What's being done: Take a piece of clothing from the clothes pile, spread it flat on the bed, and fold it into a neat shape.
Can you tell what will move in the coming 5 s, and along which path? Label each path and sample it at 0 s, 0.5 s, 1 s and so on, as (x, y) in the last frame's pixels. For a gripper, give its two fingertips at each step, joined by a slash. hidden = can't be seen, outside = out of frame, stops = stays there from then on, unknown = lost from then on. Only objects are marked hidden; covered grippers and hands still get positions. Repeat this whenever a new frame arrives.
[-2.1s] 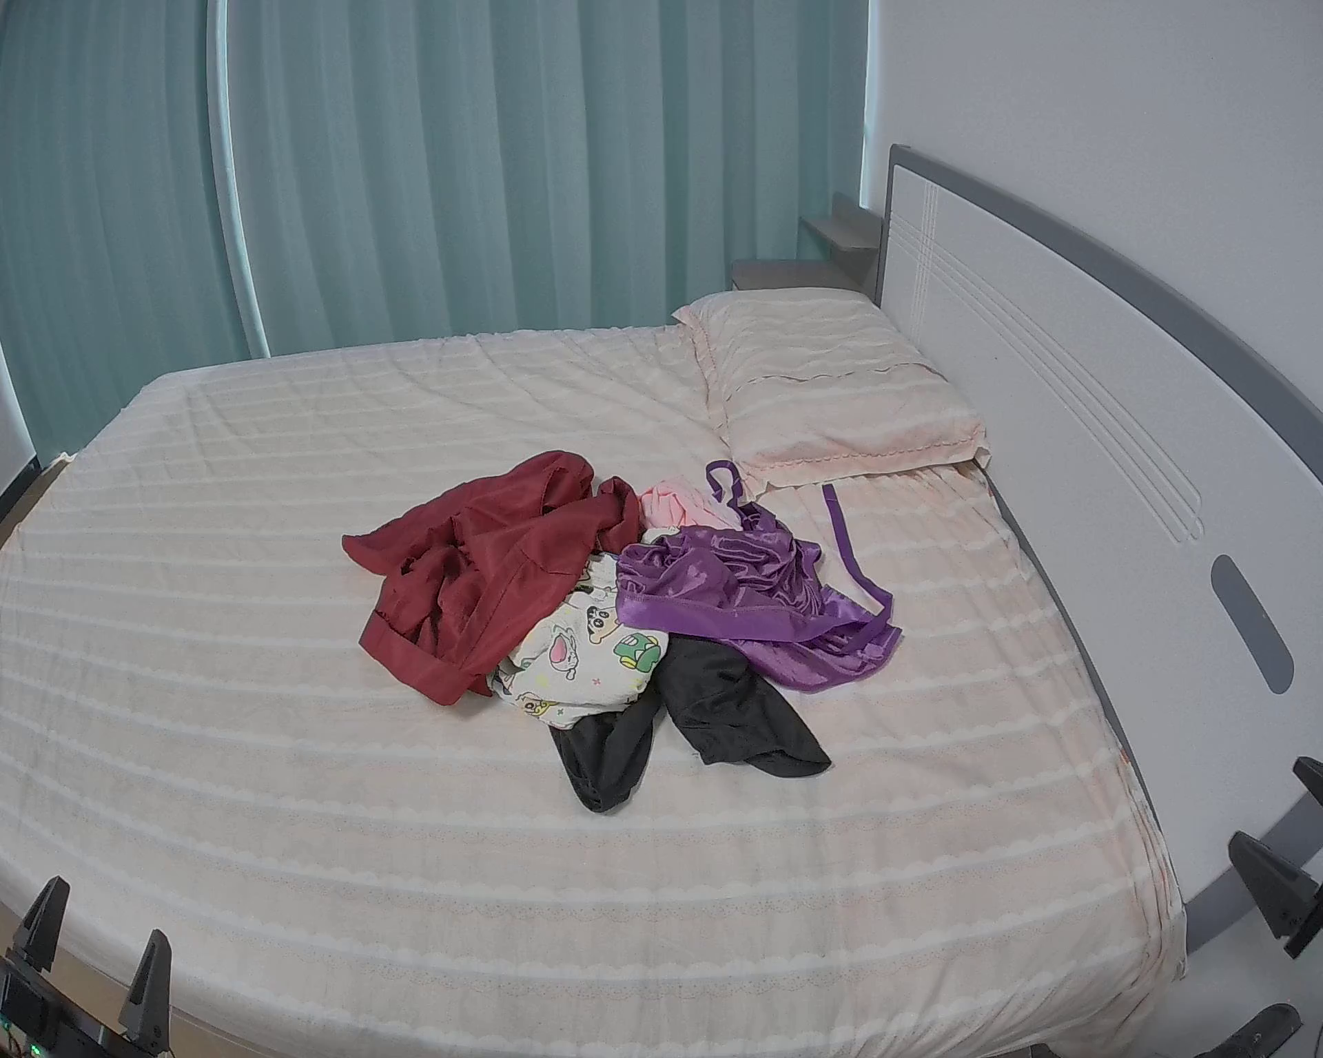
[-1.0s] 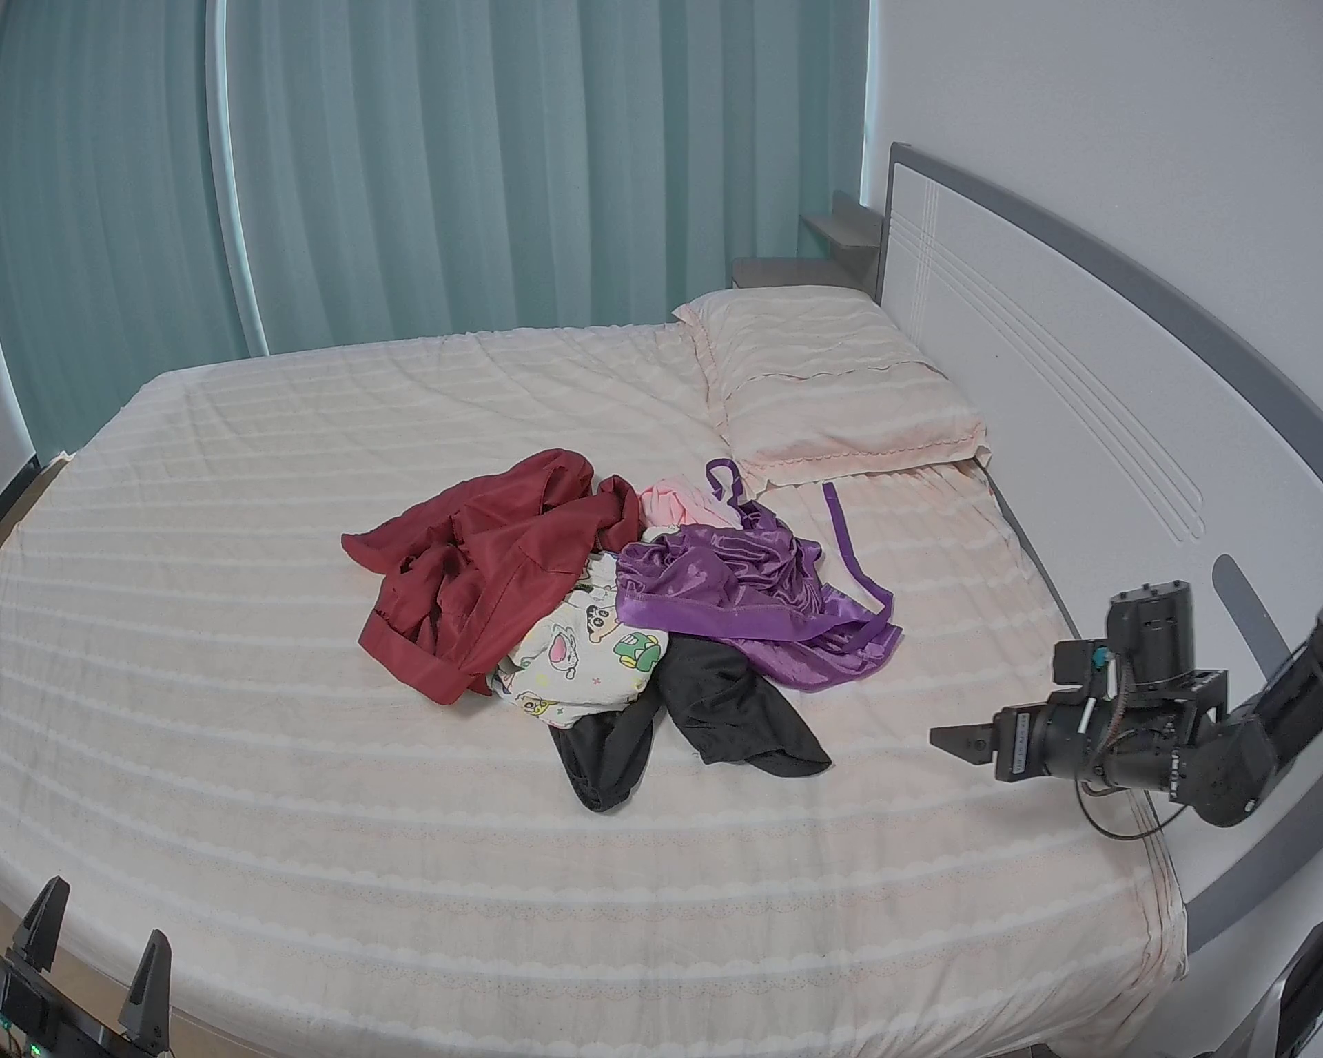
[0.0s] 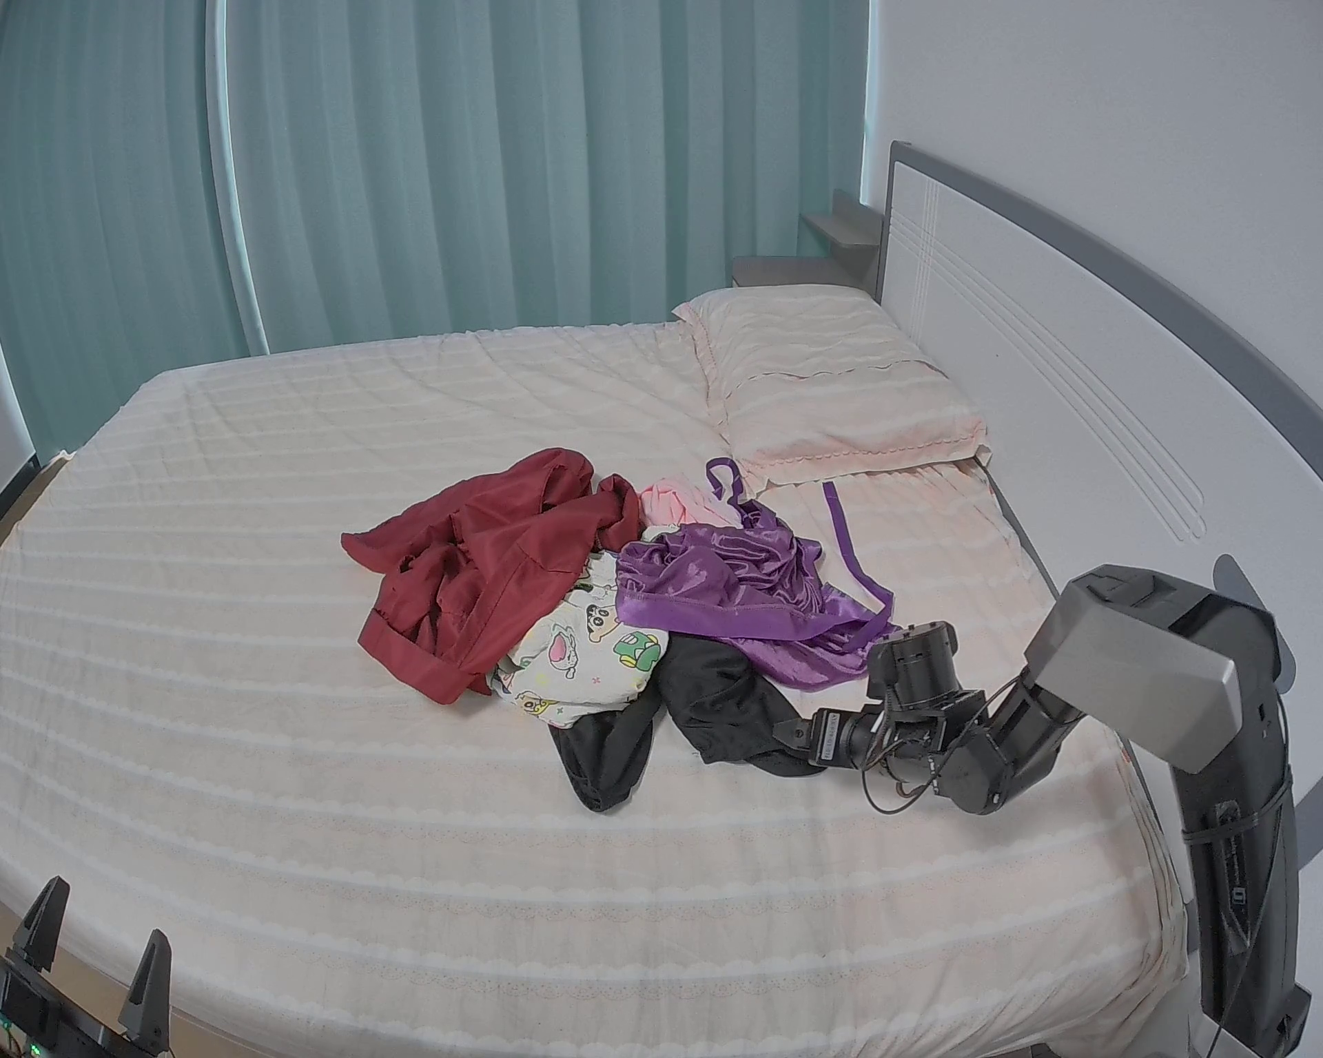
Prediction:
black T-shirt: (688, 707) (688, 707) (696, 712) (703, 717) (721, 732) (728, 736) stops
robot's left gripper: (63, 881)/(158, 932) (64, 882)/(158, 932) (64, 882)/(158, 932) (64, 882)/(158, 932) (64, 881)/(159, 933) (22, 841)/(105, 893) (148, 825)/(232, 895) (281, 796)/(368, 832) (430, 769)/(522, 751) (555, 741)/(645, 722) (591, 788)/(682, 778)
robot's right gripper: (782, 726)/(860, 736) (725, 730)/(802, 736) (767, 755)/(772, 755) (813, 791)/(819, 792) (852, 822)/(857, 823) (866, 847)/(871, 848) (870, 838)/(875, 839) (877, 833)/(882, 834) stops

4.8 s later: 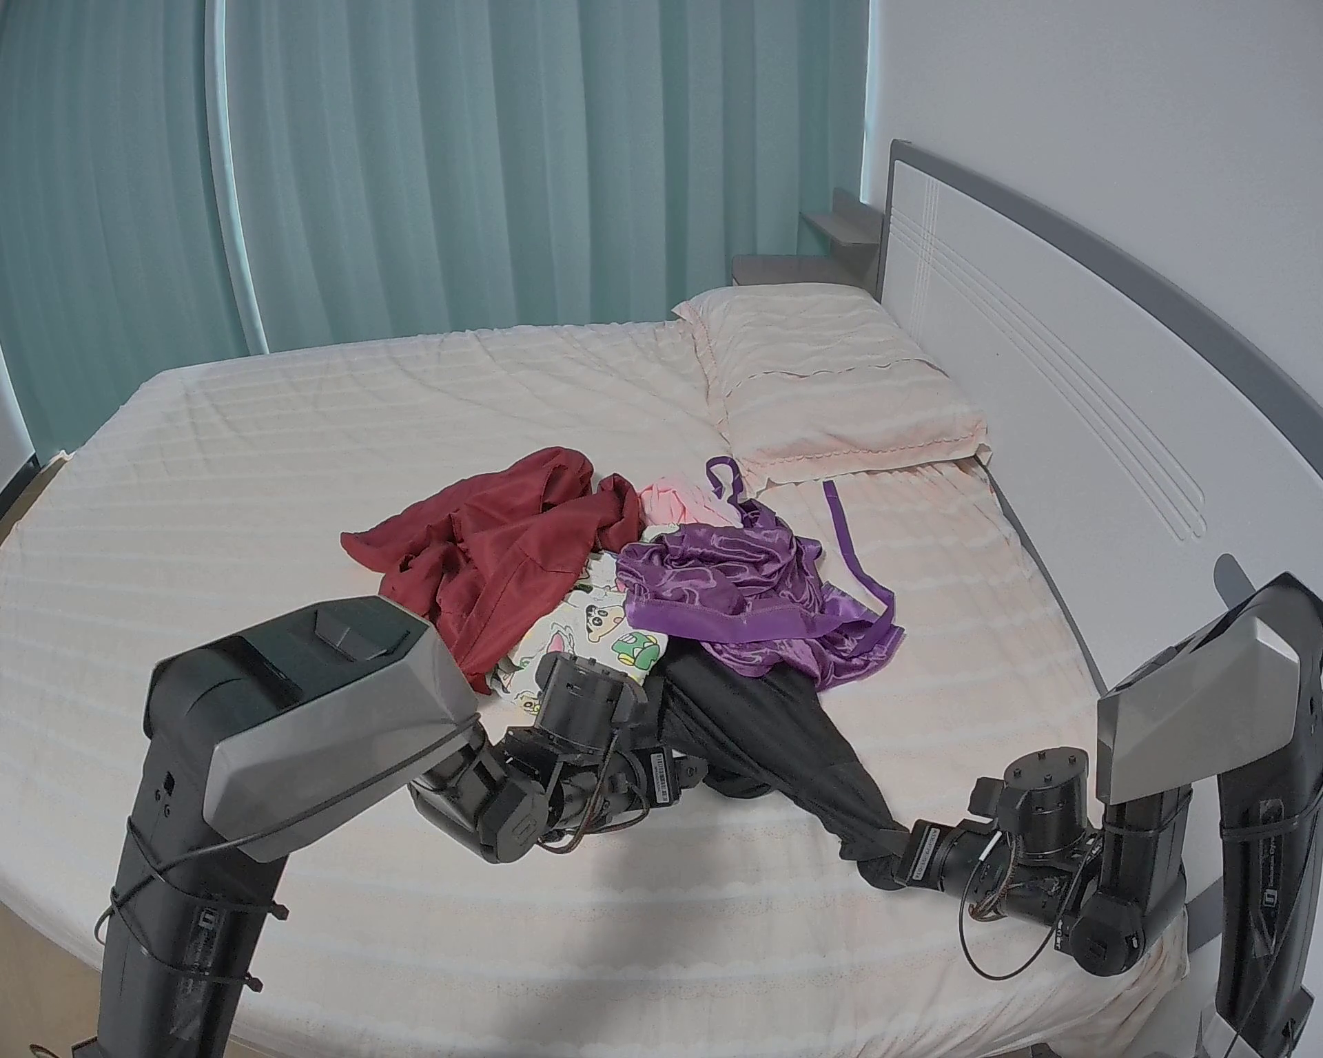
black T-shirt: (732, 736) (732, 736) (732, 736) (729, 736) (726, 736) (704, 731) (692, 744) (683, 759) stops
robot's left gripper: (605, 775)/(696, 764) (562, 807)/(655, 800) (538, 789)/(634, 784) (558, 779)/(642, 772) (570, 799)/(576, 798) (527, 716)/(535, 714) (482, 679)/(489, 676) (461, 743)/(467, 741) (450, 767)/(456, 765) (454, 778)/(460, 776) (456, 788)/(463, 787)
robot's right gripper: (884, 832)/(889, 833) (883, 838)/(888, 839) (882, 839)/(887, 840) (880, 840)/(885, 841) (877, 846)/(882, 847) (870, 779)/(875, 780) (890, 653)/(894, 656) (887, 667)/(891, 670) stops

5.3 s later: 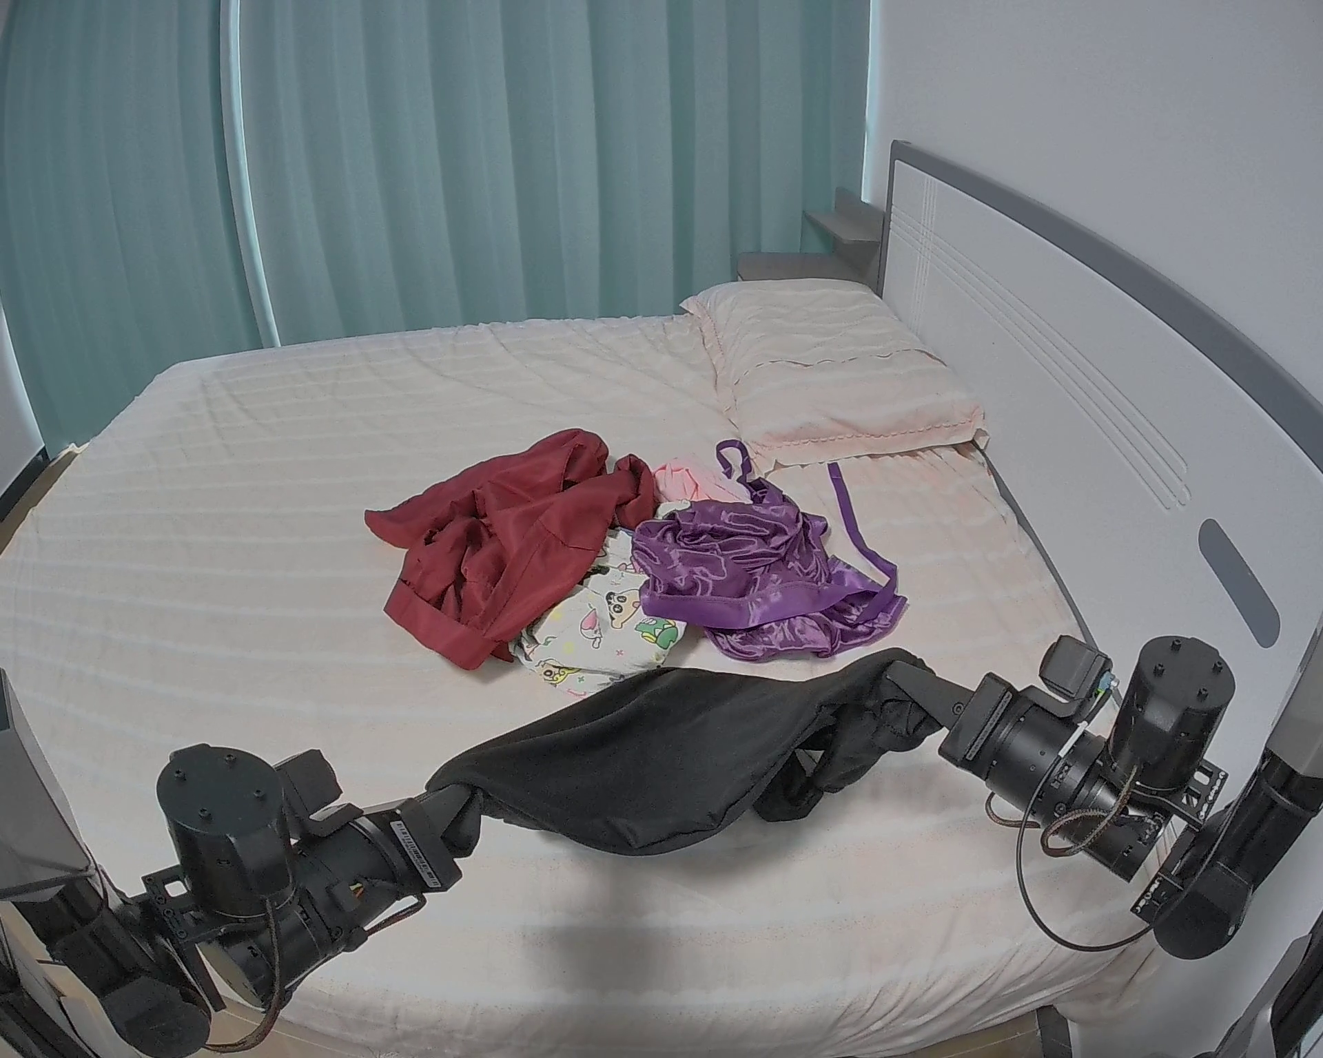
black T-shirt: (682, 754) (695, 767) (707, 781) (715, 792) (714, 796) (711, 799) (711, 803) (711, 808) (720, 801) (732, 775) (757, 679)
robot's left gripper: (454, 790)/(461, 788) (453, 787)/(459, 785) (448, 788)/(455, 786) (440, 775)/(446, 774) (436, 772)/(442, 770) (423, 760)/(429, 758) (416, 751)/(422, 749) (440, 768)/(446, 766) (442, 768)/(448, 766) (431, 746)/(437, 744) (374, 690)/(380, 688)
robot's right gripper: (898, 668)/(902, 670) (901, 670)/(905, 672) (897, 673)/(902, 676) (896, 673)/(901, 675) (895, 671)/(900, 673) (895, 668)/(899, 670) (895, 667)/(899, 670) (887, 686)/(891, 688) (905, 653)/(910, 655) (969, 663)/(973, 663) (1092, 561)/(1092, 561)

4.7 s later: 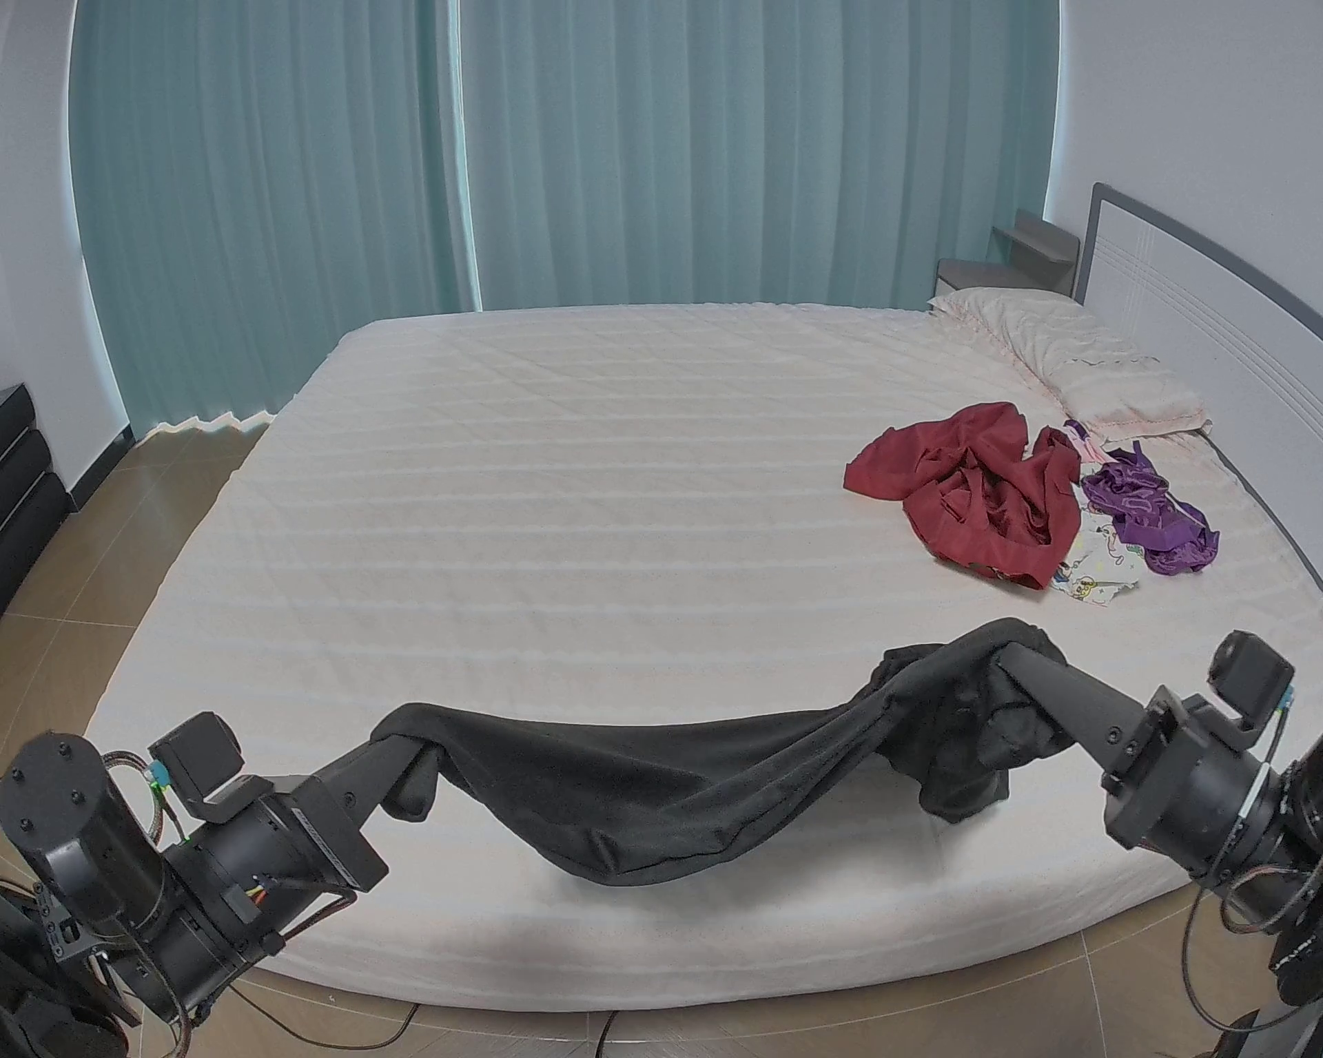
black T-shirt: (738, 760) (770, 625) (776, 576) (748, 646) (748, 717) (746, 767) (744, 808) stops
robot's left gripper: (410, 733)/(416, 731) (348, 642)/(354, 639) (320, 473)/(326, 467) (422, 508)/(428, 503) (473, 570)/(479, 566) (504, 609)/(511, 604) (440, 648)/(512, 602) (412, 686)/(485, 641) (421, 782)/(498, 731) (440, 837)/(515, 787) (446, 853)/(521, 805)
robot's right gripper: (1015, 651)/(1017, 650) (1173, 347)/(1171, 353) (1104, 144)/(1106, 151) (988, 298)/(991, 303) (946, 406)/(950, 410) (918, 497)/(922, 501) (889, 526)/(951, 563) (910, 596)/(972, 630) (892, 664)/(962, 685) (866, 717)/(936, 715) (911, 706)/(916, 706)

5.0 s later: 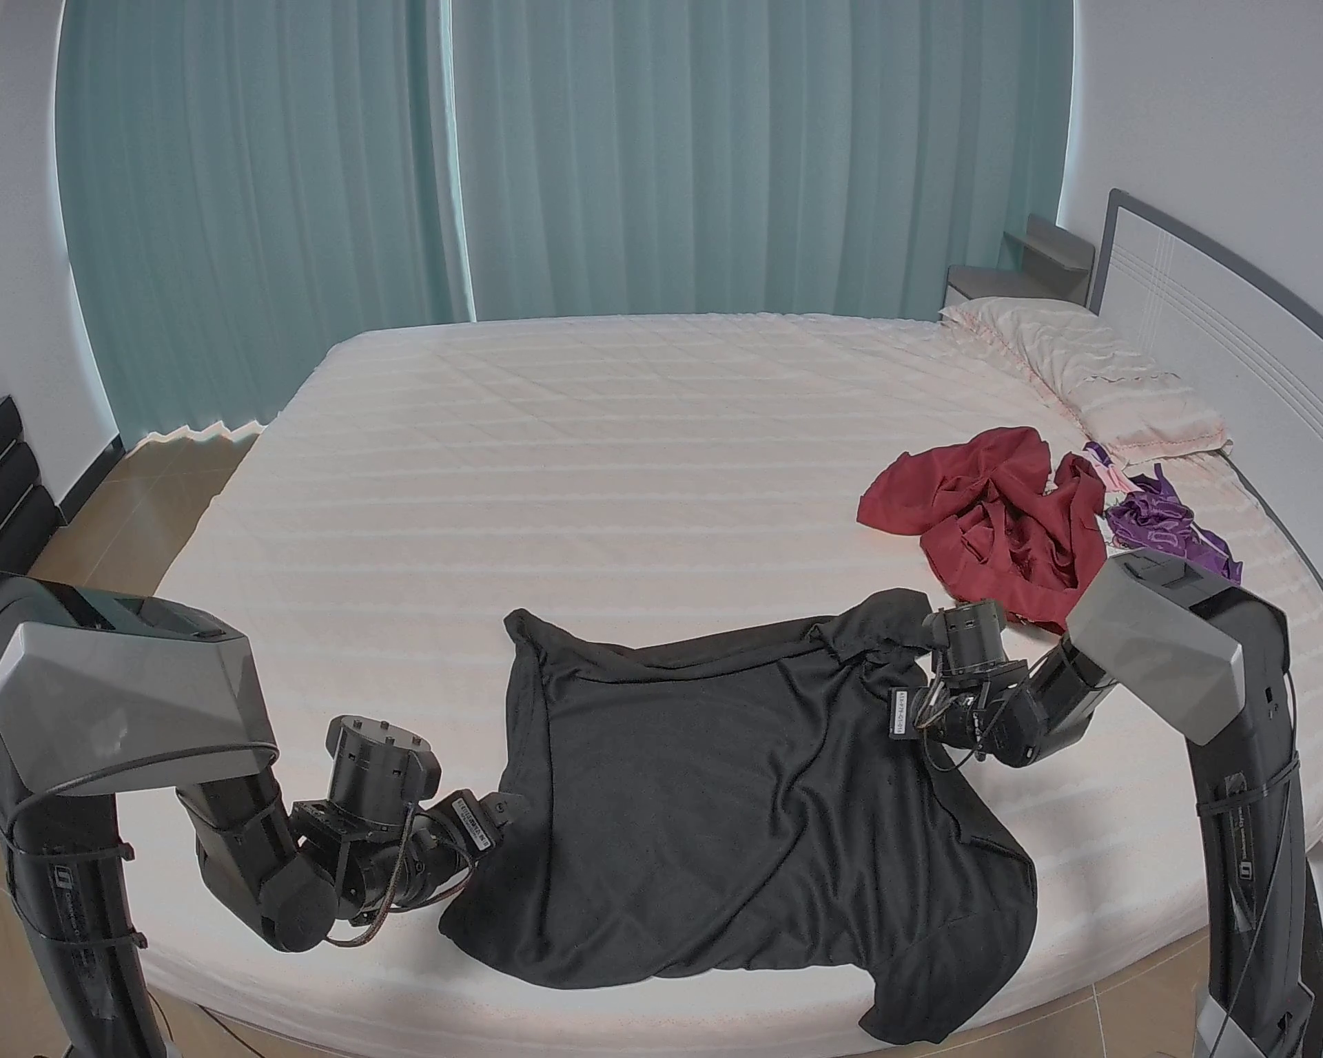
robot's left gripper: (446, 853)/(521, 805) (447, 863)/(523, 817) (446, 884)/(531, 854) (467, 911)/(478, 909) (426, 962)/(431, 962) (409, 964)/(415, 964) (409, 968)/(414, 969) stops
robot's right gripper: (911, 706)/(916, 706) (931, 685)/(960, 688) (918, 685)/(987, 700) (919, 689)/(989, 705) (917, 688)/(987, 703) (906, 693)/(974, 705) (965, 690)/(970, 691) (983, 677)/(1003, 683) (971, 704)/(1034, 719) (1017, 782)/(1038, 784) (1063, 797)/(1068, 797)

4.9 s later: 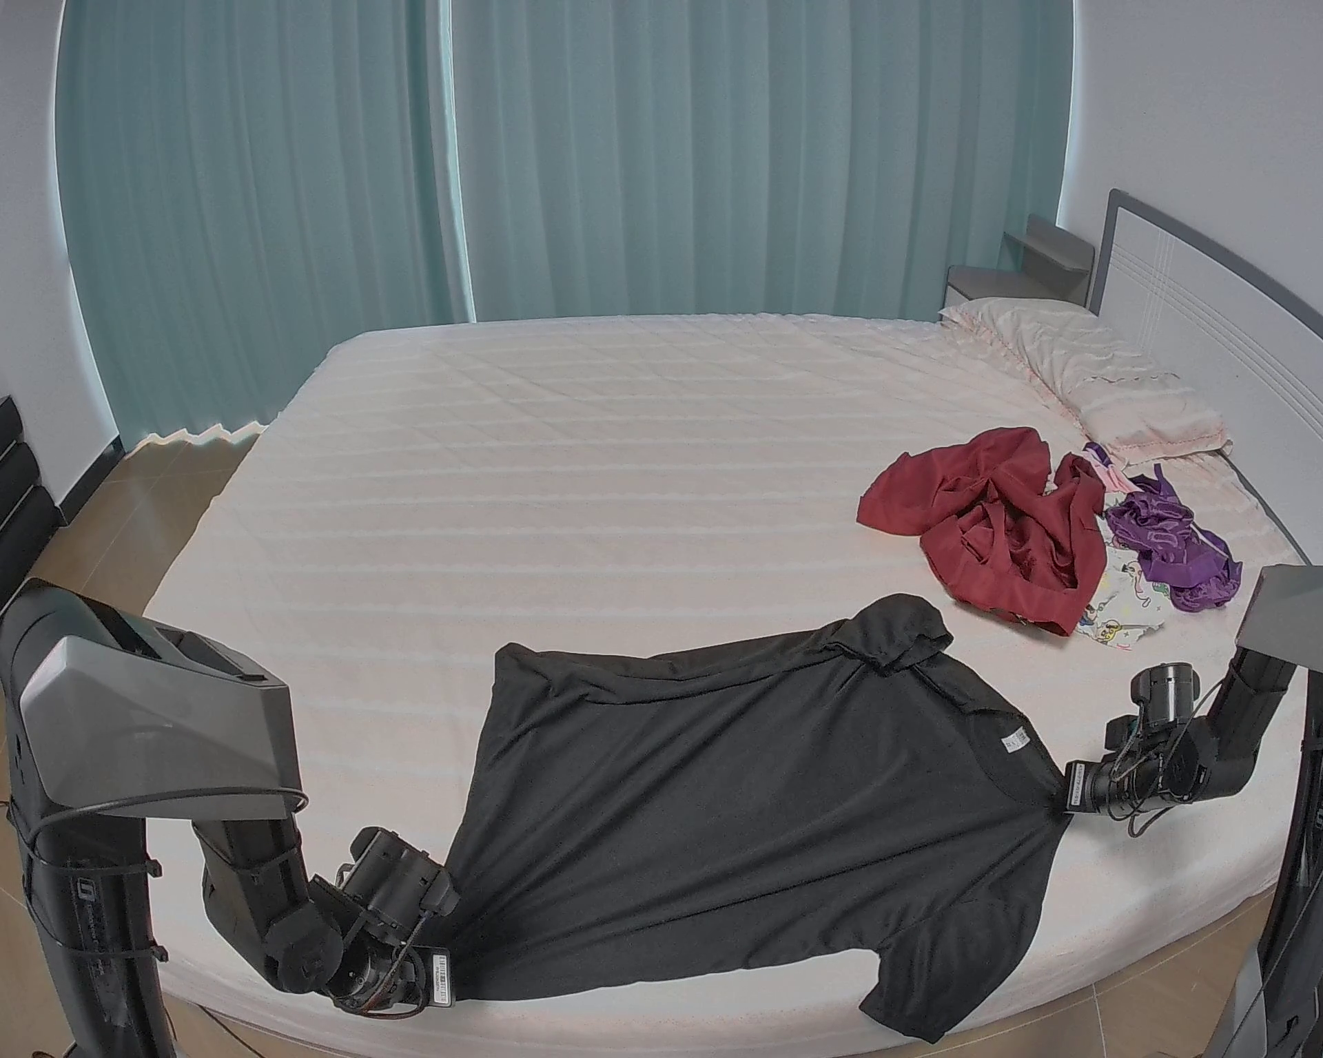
black T-shirt: (757, 812) (755, 816) (755, 818) (752, 846) (748, 869) (728, 872) (724, 878) (724, 878) (722, 878) (715, 866) (711, 860)
robot's left gripper: (407, 977)/(413, 978) (352, 982)/(448, 1001) (364, 910)/(462, 907) (380, 869)/(472, 844) (398, 847)/(483, 809) (404, 844)/(487, 803) (420, 781)/(498, 731) (436, 719)/(513, 680) (468, 717)/(493, 707) (416, 650)/(420, 647) (411, 658)/(414, 655)
robot's right gripper: (1061, 796)/(1065, 796) (1034, 787)/(1094, 795) (1019, 694)/(1071, 741) (982, 700)/(1028, 755) (969, 728)/(1018, 780) (970, 725)/(1017, 777) (962, 734)/(1011, 784) (956, 744)/(1007, 790) (954, 747)/(1006, 793) (952, 734)/(1003, 780) (927, 677)/(979, 726)

